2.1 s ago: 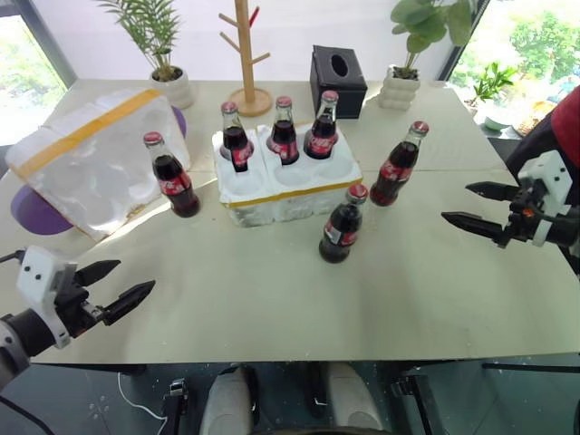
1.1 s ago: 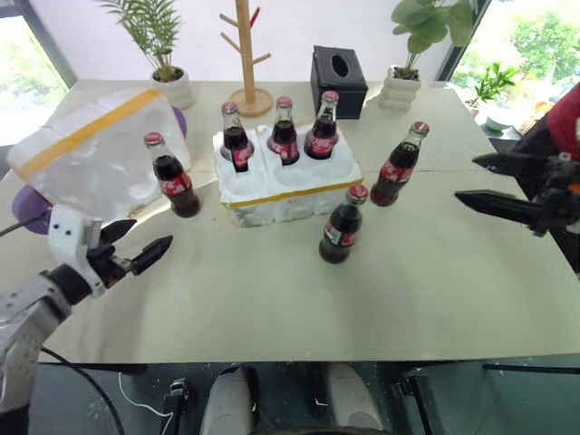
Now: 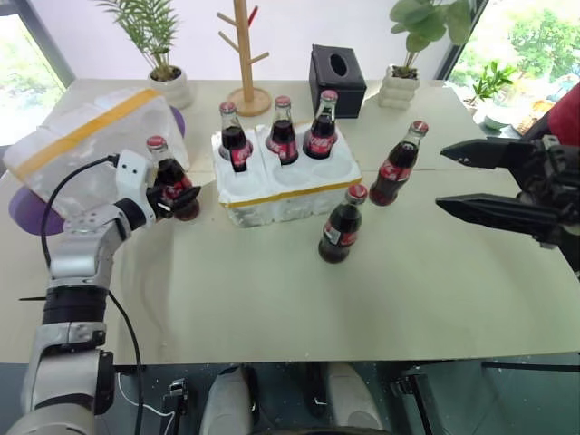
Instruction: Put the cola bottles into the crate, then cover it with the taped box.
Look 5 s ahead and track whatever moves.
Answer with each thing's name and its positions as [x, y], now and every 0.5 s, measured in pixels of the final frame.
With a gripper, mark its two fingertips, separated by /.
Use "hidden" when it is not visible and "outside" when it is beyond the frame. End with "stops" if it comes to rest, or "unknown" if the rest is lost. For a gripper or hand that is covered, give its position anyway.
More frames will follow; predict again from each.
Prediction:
glass cola bottle: [174, 181] [187, 95] [246, 143] [248, 165] [245, 166] stops
glass cola bottle: [343, 227] [343, 227] [343, 227] [343, 227] [343, 227] [343, 227] [359, 176] [332, 133] [298, 143] [295, 155] [292, 158]
left gripper: [174, 179]/[201, 187] [205, 106]/[235, 123] [256, 146]/[275, 164] [259, 161]/[277, 179] [253, 170]/[268, 204] [253, 204]/[263, 246] [251, 196]/[263, 238] [238, 177]/[257, 218] [232, 169]/[255, 209] [242, 165]/[262, 205] [261, 164]/[279, 205]
right gripper: [440, 152]/[435, 200] [438, 140]/[426, 183] [441, 143]/[426, 182] [431, 160]/[414, 196] [397, 192]/[378, 222] [353, 220]/[333, 245] [355, 174]/[332, 192] [325, 132]/[305, 147] [293, 144]/[275, 161] [311, 150]/[287, 170] [386, 160]/[353, 175]

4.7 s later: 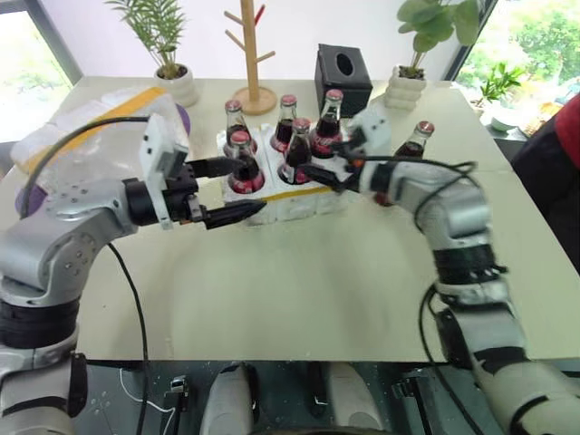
glass cola bottle: [398, 167] [398, 167] [397, 161] [396, 156] [368, 112] [337, 140] [333, 148] stops
white foam box with yellow tape: [100, 160] [100, 160] [100, 160] [100, 160] [100, 160] [100, 160] [100, 160] [100, 160] [100, 160] [102, 157] [112, 150]
left gripper: [248, 163]/[267, 203] [269, 165]/[286, 206] [267, 166]/[285, 207] [266, 167]/[284, 208] [261, 166]/[281, 205] [258, 164]/[279, 202] [179, 176]/[202, 212] [81, 192]/[107, 225] [20, 203]/[47, 232] [56, 202]/[72, 221] [63, 192]/[70, 201]
right gripper: [326, 146]/[297, 167] [425, 169]/[390, 181] [409, 158]/[379, 169] [393, 147]/[368, 157] [355, 110]/[330, 121] [329, 141]/[307, 153] [345, 127]/[325, 147] [368, 102]/[352, 131] [387, 81]/[374, 121] [394, 92]/[379, 134] [405, 125]/[389, 164]

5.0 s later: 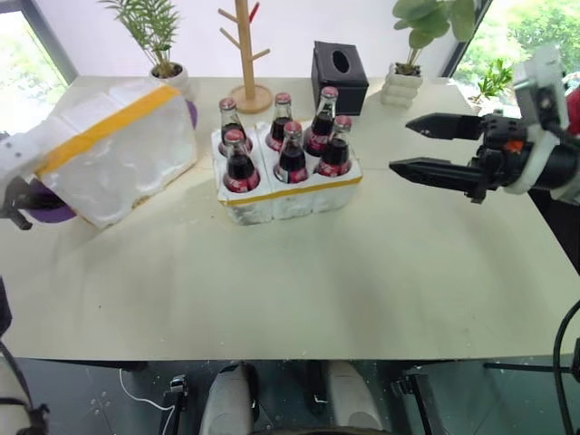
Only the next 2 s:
white foam box with yellow tape: [112, 150] [202, 101] [282, 73] [289, 106] [295, 132]
left gripper: [63, 192]/[70, 201] [130, 128]/[136, 138] [193, 81]/[198, 91] [202, 112]/[208, 121] [208, 144]/[216, 150]
right gripper: [405, 125]/[389, 164] [411, 129]/[390, 164] [417, 130]/[392, 162] [421, 135]/[397, 165] [425, 142]/[401, 171]

